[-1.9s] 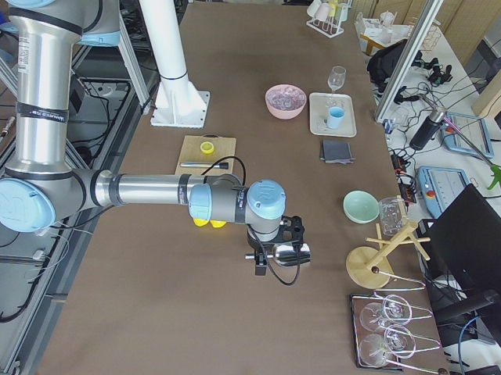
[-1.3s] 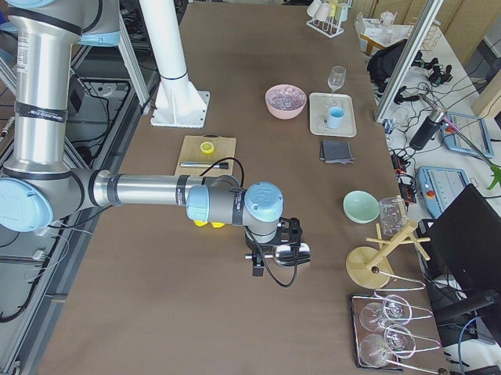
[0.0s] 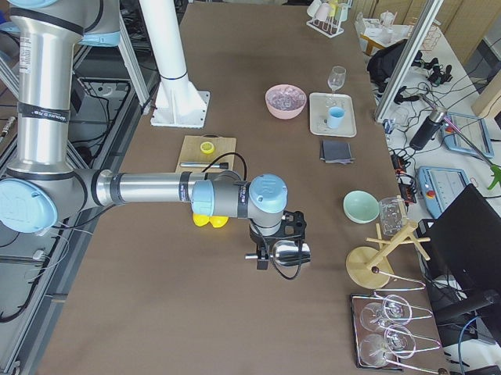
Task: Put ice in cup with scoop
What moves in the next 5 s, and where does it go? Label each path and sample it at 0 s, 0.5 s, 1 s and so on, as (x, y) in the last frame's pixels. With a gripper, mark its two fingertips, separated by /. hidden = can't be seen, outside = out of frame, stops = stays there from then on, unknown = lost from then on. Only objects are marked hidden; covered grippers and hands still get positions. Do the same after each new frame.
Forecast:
metal scoop: (286, 254) (286, 254) (286, 254) (286, 254) (286, 255) (286, 256) (291, 245) (303, 213) (315, 181) (308, 160) (300, 139)
robot's left gripper: outside/(290, 5) (302, 12)/(293, 17) (303, 31)/(290, 34) (294, 50)/(280, 52) (296, 66)/(280, 67) (293, 79)/(277, 80) (290, 86)/(274, 87) (293, 90)/(277, 90) stops
robot's right gripper: (262, 235)/(262, 263) (265, 235)/(264, 262) (258, 241)/(256, 267) (257, 242)/(255, 266) (256, 245)/(255, 266) (254, 251)/(254, 264) (254, 249)/(254, 254) (267, 220)/(269, 226) (285, 191)/(288, 196) (285, 171)/(289, 175) (281, 148)/(286, 150)

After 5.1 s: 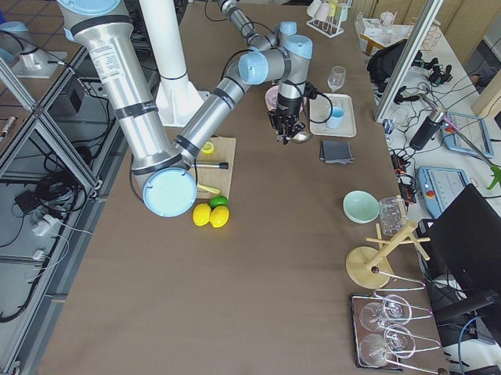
metal scoop: (298, 135) (294, 121) (289, 106) (285, 95) (284, 92) (282, 92) (282, 95) (282, 98) (282, 100) stops
robot's right gripper: (280, 143)/(285, 145) (274, 125)/(279, 127) (271, 110)/(276, 112) (275, 95)/(280, 96) (278, 87)/(283, 88) (275, 88)/(280, 89) (275, 93)/(280, 94) (276, 96)/(281, 97) (273, 108)/(278, 108) (275, 113)/(280, 113) (277, 118)/(281, 118)

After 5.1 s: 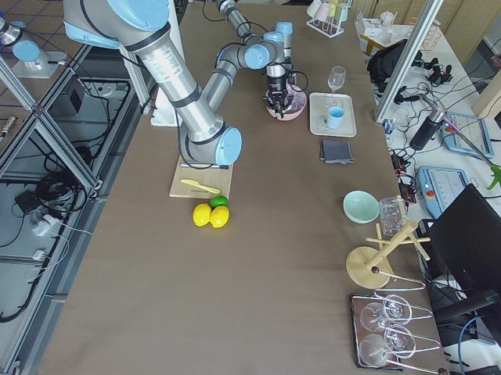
metal scoop: (283, 104) (284, 106) (285, 109) (287, 109) (289, 109) (297, 110) (314, 113) (324, 113) (331, 111) (328, 111) (322, 115)
robot's left gripper: (290, 94)/(274, 94) (290, 94)/(274, 94) (290, 94)/(274, 94) (290, 94)/(274, 94) (290, 93)/(273, 93) (288, 93)/(271, 93) (287, 92)/(271, 92) (285, 83)/(269, 84) (287, 78)/(271, 78) (298, 59)/(283, 62) (306, 30)/(297, 37)
robot's right gripper: (277, 118)/(282, 118) (277, 122)/(281, 122) (276, 124)/(281, 125) (272, 125)/(277, 125) (268, 125)/(272, 127) (280, 125)/(283, 128) (295, 125)/(298, 127) (310, 116)/(314, 119) (317, 113)/(321, 116) (315, 113)/(320, 115) (308, 118)/(312, 120)

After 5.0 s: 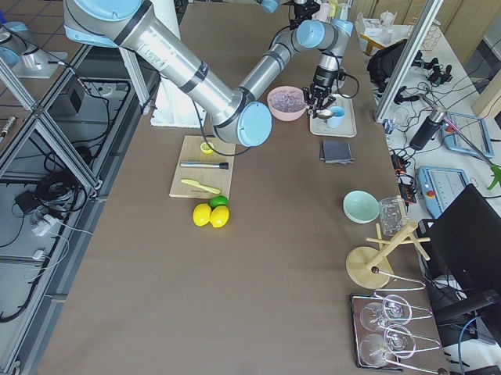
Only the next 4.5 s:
metal scoop: (323, 112) (314, 153) (305, 194) (290, 237) (285, 247) (280, 256) stops
robot's left gripper: (307, 32)/(296, 38) (299, 9)/(296, 18) outside/(295, 6) outside/(292, 1) stops
robot's right gripper: (308, 117)/(313, 119) (294, 147)/(298, 150) (269, 195)/(270, 200) (254, 236)/(254, 242) (250, 250)/(250, 256) (250, 253)/(250, 262) (251, 240)/(250, 264) (254, 232)/(254, 258) (245, 237)/(246, 265) (243, 241)/(244, 269)

